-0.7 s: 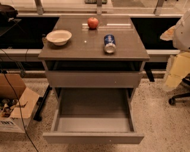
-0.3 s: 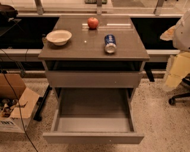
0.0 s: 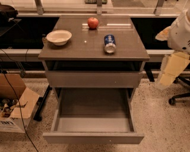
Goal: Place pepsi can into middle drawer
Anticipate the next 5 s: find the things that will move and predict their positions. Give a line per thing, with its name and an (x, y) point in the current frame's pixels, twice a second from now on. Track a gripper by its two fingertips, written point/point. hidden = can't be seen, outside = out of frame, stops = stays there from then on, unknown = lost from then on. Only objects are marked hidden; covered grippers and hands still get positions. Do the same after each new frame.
robot gripper with yellow fingers: (160, 87)/(156, 38) (155, 85)/(151, 38) (143, 81)/(144, 38) (124, 73)/(132, 35) (113, 66)/(125, 33) (109, 62)/(123, 33) (107, 63)/(122, 34) (101, 57)/(118, 33) (97, 53)/(115, 32) (96, 50)/(114, 34) (101, 48)/(112, 38)

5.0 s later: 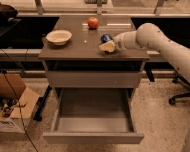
blue Pepsi can: (108, 42) (108, 41) (108, 41) (109, 42) (107, 55) (103, 79) (102, 90) (102, 97) (103, 106) (104, 114) (104, 119)
robot gripper with yellow fingers: (101, 48)/(112, 38) (104, 46)/(113, 38) (106, 47)/(114, 37) (108, 49)/(116, 36) (108, 63)/(115, 49) (104, 85)/(111, 74) (102, 96)/(109, 86) (102, 102)/(108, 93) (103, 111)/(109, 103) (104, 118)/(110, 111) (104, 123)/(110, 117)

